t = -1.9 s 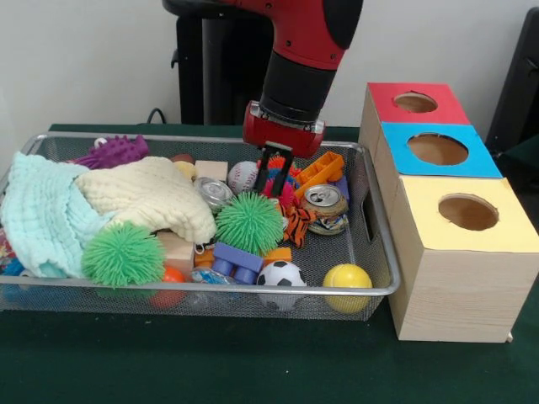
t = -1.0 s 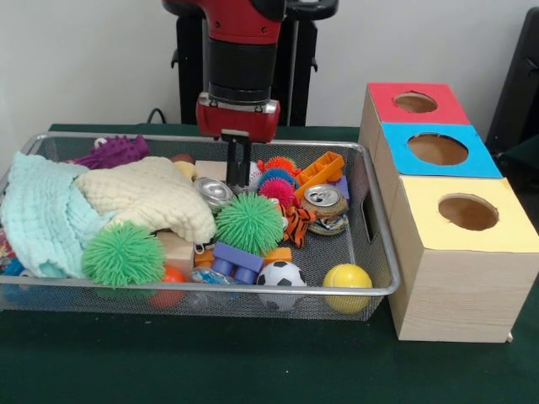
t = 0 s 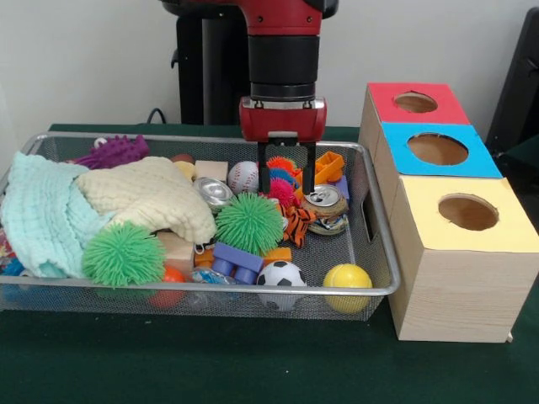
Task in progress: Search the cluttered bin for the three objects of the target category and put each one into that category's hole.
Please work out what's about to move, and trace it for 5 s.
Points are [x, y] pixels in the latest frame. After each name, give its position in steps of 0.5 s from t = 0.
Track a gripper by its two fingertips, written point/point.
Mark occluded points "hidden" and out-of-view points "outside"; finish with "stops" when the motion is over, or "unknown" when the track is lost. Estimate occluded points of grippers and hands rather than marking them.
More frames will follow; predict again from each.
robot gripper: [264, 194]/[308, 194] [279, 190]/[323, 190] [257, 173]/[302, 173] [221, 160]/[269, 162] [247, 190]/[296, 191] [286, 226]/[331, 223] [288, 231]/[329, 230] [253, 211]/[294, 213] [220, 199]/[261, 203] [220, 205]/[261, 209] [223, 213]/[263, 216]

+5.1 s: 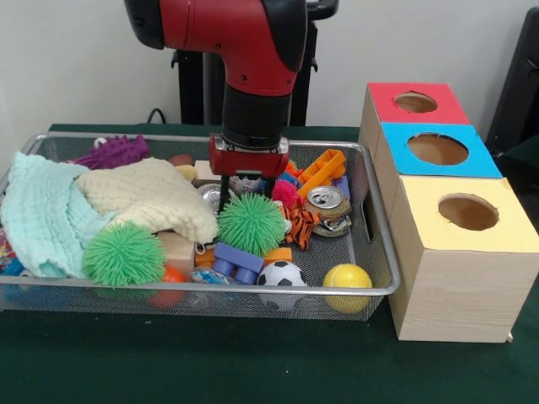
green spiky ball with eyes: [252, 226] [250, 226] [259, 215] [272, 154] [262, 144] [223, 142] [177, 154] [245, 214] [262, 228] stops
orange plush tiger: [296, 225] [297, 225] [304, 225] [297, 223] [296, 223] [296, 223] [296, 223] [305, 226] stops
robot gripper: [223, 215]/[264, 217] [233, 221]/[248, 222] [250, 189]/[265, 188] [264, 123]/[278, 123] [256, 110]/[269, 111] [217, 110]/[231, 110] [160, 106]/[190, 111] [147, 105]/[187, 112] [171, 109]/[213, 115] [211, 142]/[257, 143] [253, 183]/[297, 180]

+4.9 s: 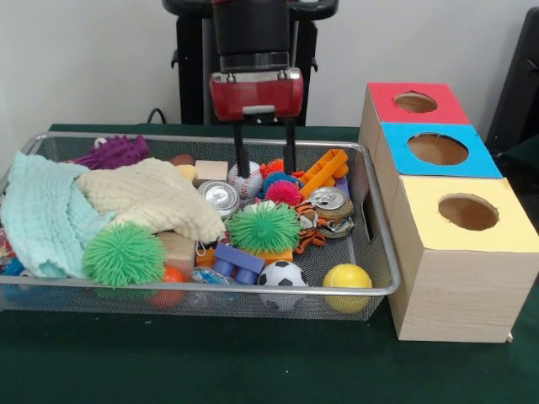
green spiky ball with eyes: [263, 228] [263, 228] [262, 229] [253, 228] [249, 231] [245, 232] [251, 228] [266, 225] [277, 225] stops
orange plush tiger: [307, 227] [307, 227] [304, 225] [290, 229] [280, 231] [272, 231] [285, 183] [305, 138] [309, 137] [300, 155] [291, 157]
robot gripper: [244, 177]/[290, 174] [287, 208]/[328, 203] [273, 212]/[312, 211] [249, 213]/[288, 215] [248, 217]/[277, 221] [249, 219]/[263, 221] [265, 168]/[278, 169] [285, 123]/[297, 122] [289, 123]/[301, 123] [281, 142]/[293, 142] [272, 144]/[285, 144]

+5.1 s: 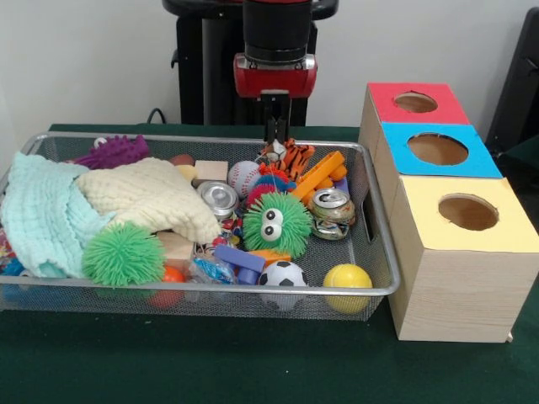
green spiky ball with eyes: [277, 226] [264, 226] [259, 228] stops
orange plush tiger: [289, 157] [251, 64] [231, 9] hidden [105, 19] [106, 105] [122, 149] [105, 154] stops
robot gripper: [270, 144]/[283, 144] [235, 46]/[248, 47] [216, 0]/[228, 0] outside outside [89, 77]/[106, 82] [99, 110]/[137, 119] [106, 107]/[150, 117] [146, 102]/[191, 111] [248, 130]/[292, 135] [290, 197]/[332, 197]

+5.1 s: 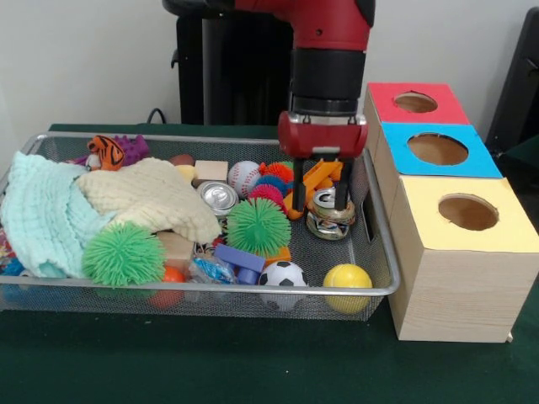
green spiky ball with eyes: [259, 227] [259, 227] [258, 227] [254, 227] [250, 229] [243, 233] [247, 226] [252, 219] [252, 228] stops
robot gripper: [298, 210]/[340, 210] [265, 225]/[308, 227] [231, 221]/[273, 225] [204, 221]/[244, 224] [200, 232]/[234, 235] [205, 244]/[218, 246] [215, 220]/[228, 221] [236, 127]/[249, 129] [233, 53]/[247, 55] [199, 68]/[212, 72] [230, 199]/[244, 200]

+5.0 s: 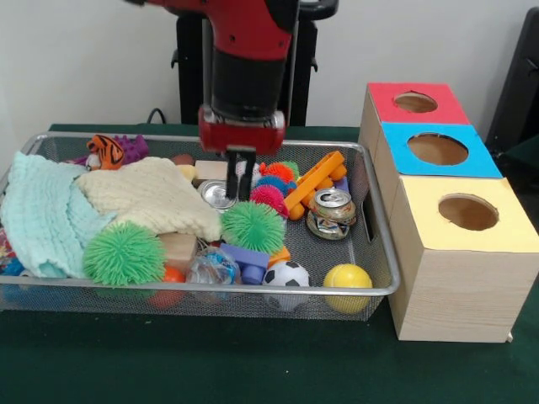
green spiky ball with eyes: [253, 229] [262, 236] [262, 235] [259, 236] [243, 238] [229, 237] [215, 214] [192, 95] [153, 51] [105, 100] [80, 179]
robot gripper: [230, 199]/[244, 200] [265, 229]/[286, 230] [265, 231]/[303, 232] [259, 232]/[297, 234] [230, 237]/[265, 241] [219, 230]/[236, 234] [205, 187]/[224, 191] [187, 70]/[206, 75] [145, 23]/[165, 29] [97, 71]/[117, 78] [82, 121]/[123, 130]

